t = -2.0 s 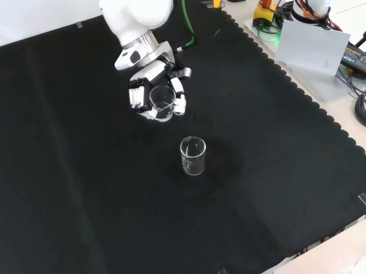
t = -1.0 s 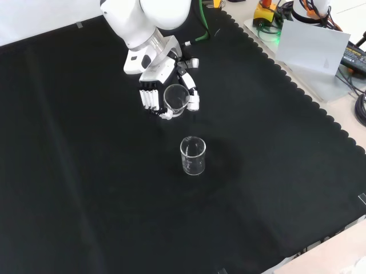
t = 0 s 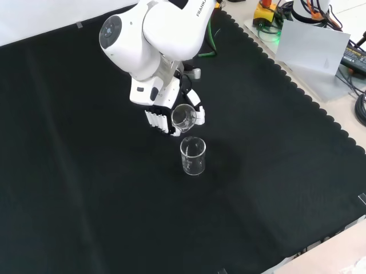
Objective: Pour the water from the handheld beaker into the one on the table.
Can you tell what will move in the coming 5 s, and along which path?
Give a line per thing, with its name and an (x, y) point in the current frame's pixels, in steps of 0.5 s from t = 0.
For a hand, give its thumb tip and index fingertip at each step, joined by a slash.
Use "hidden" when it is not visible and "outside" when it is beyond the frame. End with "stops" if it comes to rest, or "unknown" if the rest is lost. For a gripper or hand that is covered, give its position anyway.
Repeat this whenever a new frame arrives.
clear glass beaker: (184, 117) (185, 117) (187, 117) (189, 118) (190, 119) (192, 120) (194, 120) stops
white five-fingered robot hand: (198, 122)/(178, 132) (200, 121)/(180, 132) (201, 121)/(181, 131) (203, 121)/(183, 132) (203, 122)/(183, 133) (205, 123)/(185, 133) (207, 122)/(187, 133) stops

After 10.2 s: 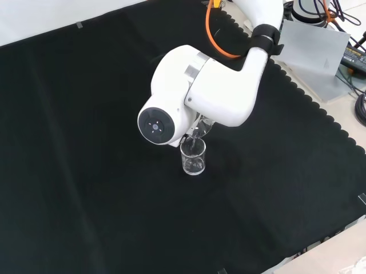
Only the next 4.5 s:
clear glass beaker: (200, 120) (201, 120) (201, 120) (201, 120) (201, 119) (201, 118) (200, 116) (199, 114) (198, 111) (193, 109)
white five-fingered robot hand: (211, 122)/(192, 134) (211, 121)/(192, 133) (211, 120)/(192, 133) (211, 120)/(193, 132) (211, 119)/(193, 132) (211, 119)/(193, 131) (211, 117)/(191, 129) (210, 114)/(190, 127) (211, 112)/(189, 125) (207, 111)/(185, 123)

